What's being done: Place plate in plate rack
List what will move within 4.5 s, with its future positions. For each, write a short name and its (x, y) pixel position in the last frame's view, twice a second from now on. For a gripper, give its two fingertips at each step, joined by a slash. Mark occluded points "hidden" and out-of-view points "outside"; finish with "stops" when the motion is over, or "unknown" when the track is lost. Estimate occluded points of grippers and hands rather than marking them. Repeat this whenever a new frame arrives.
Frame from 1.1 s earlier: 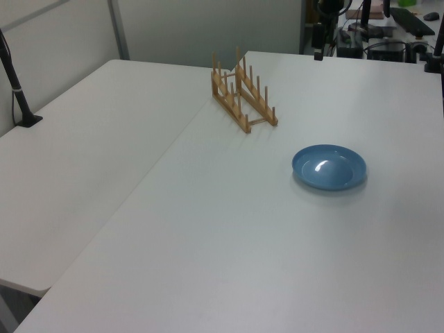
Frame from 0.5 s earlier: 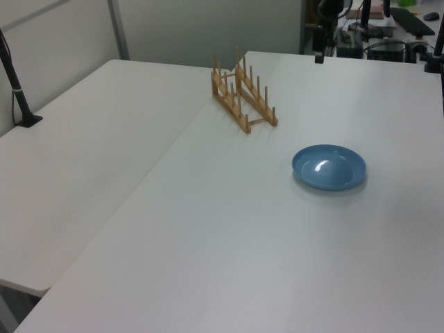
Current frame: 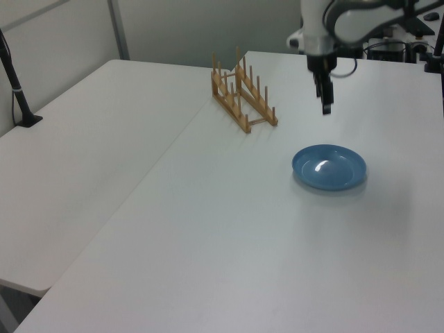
blue plate: (329, 167) (324, 165) (316, 162) (284, 117) (251, 63) (245, 48) (251, 60) (247, 68) (244, 78) (247, 82)
gripper: (321, 98)/(326, 114) (314, 141)/(318, 148) (310, 142)/(311, 144) (287, 92)/(287, 93) (266, 33)/(266, 34) (263, 25)/(262, 26) (267, 36)/(266, 37) (263, 44)/(262, 45) (257, 53)/(255, 57) (258, 41)/(245, 61)

